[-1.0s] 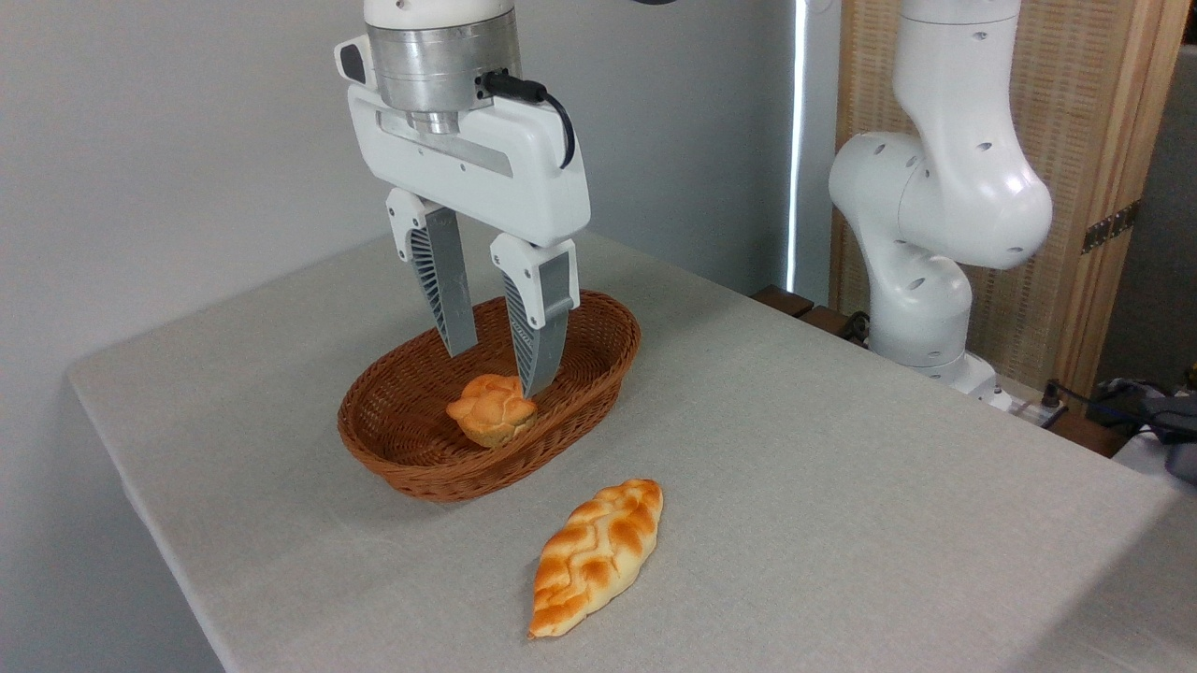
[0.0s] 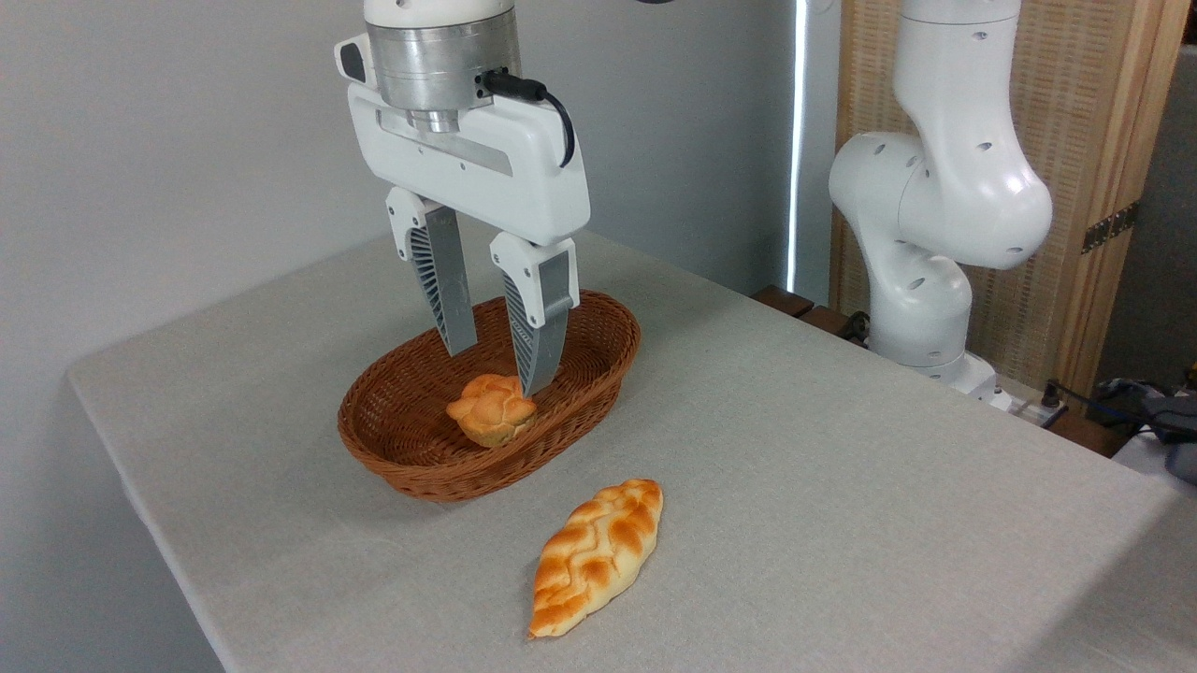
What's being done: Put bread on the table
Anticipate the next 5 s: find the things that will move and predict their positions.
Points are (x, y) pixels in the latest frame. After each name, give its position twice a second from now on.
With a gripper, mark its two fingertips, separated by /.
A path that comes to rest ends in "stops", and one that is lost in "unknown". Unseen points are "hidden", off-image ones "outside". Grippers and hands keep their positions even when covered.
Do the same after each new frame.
robot gripper: (535, 393)/(462, 351) (530, 383)/(464, 341) (526, 374)/(465, 331) (508, 378)/(462, 336) (488, 397)/(462, 356) (484, 415)/(469, 374) (487, 433)/(479, 388) (488, 442)/(485, 397) (490, 443)/(486, 399) (489, 440)/(486, 401) (486, 434)/(484, 404)

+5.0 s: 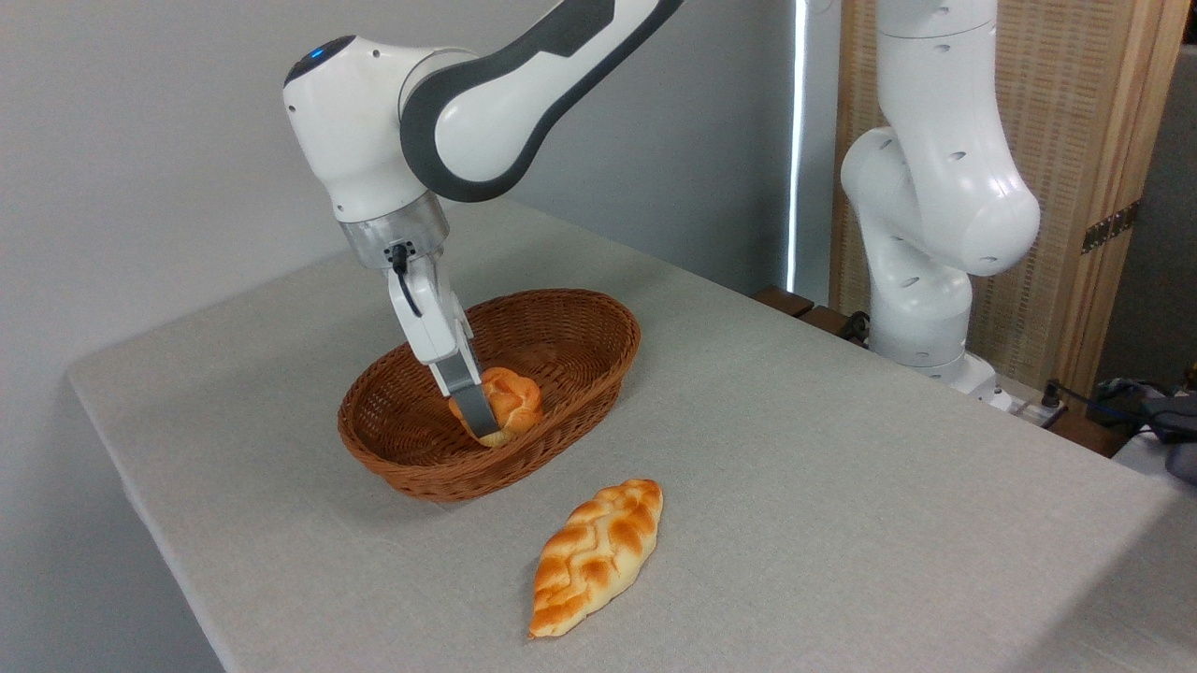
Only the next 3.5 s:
round orange bread roll: (497, 406) (483, 359) (544, 331) (619, 372) (675, 416) (689, 443) (670, 447) (670, 447)
robot gripper: (486, 434)/(484, 404) (473, 385)/(471, 357) (539, 359)/(524, 333) (620, 404)/(597, 380) (681, 447)/(652, 421) (688, 463)/(641, 428) (625, 431)/(570, 388) (556, 383)/(497, 331)

